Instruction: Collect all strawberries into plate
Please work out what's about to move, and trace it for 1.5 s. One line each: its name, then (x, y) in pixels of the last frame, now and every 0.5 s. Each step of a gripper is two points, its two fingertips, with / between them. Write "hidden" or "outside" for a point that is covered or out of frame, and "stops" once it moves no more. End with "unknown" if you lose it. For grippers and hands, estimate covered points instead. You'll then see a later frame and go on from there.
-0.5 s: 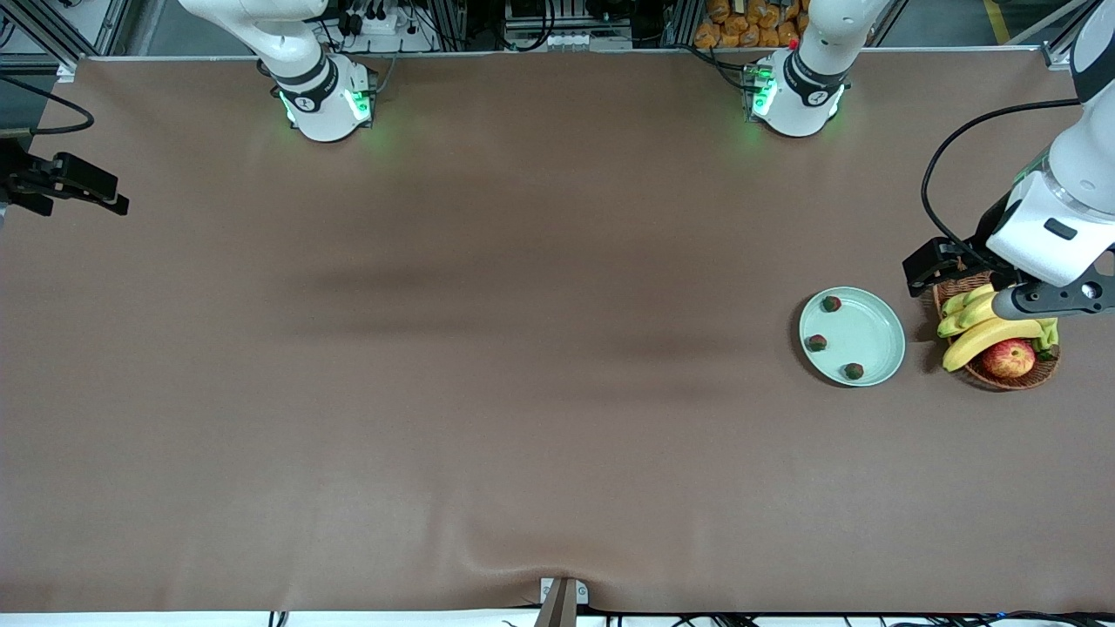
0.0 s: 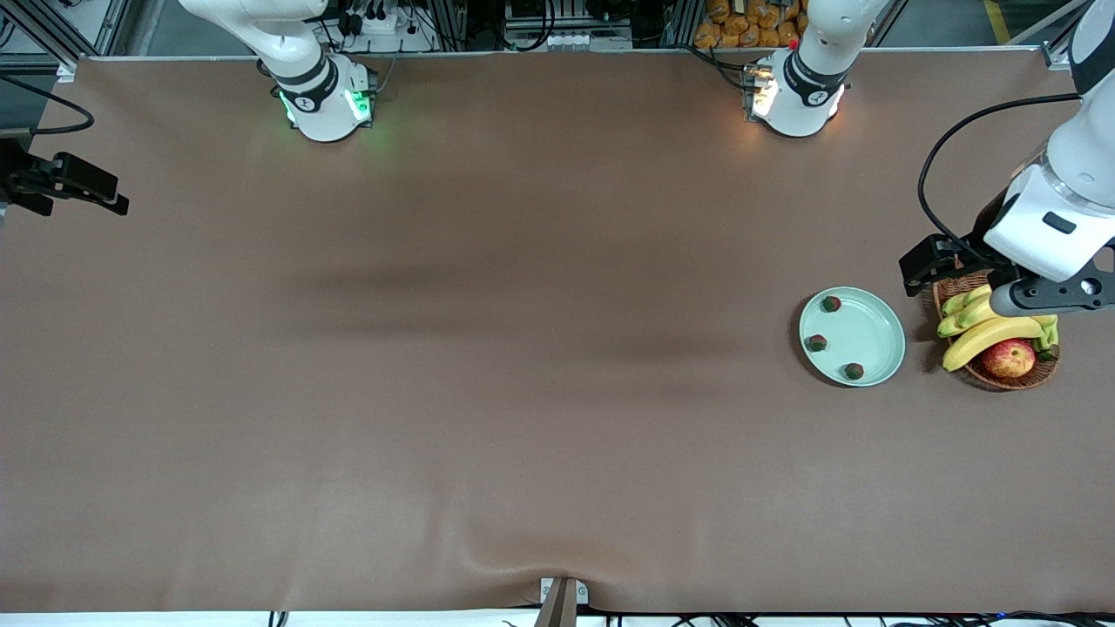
robot's left gripper: (911, 290)/(988, 285) (904, 285)/(979, 274) (939, 251)/(1013, 239) (919, 217)/(987, 205)

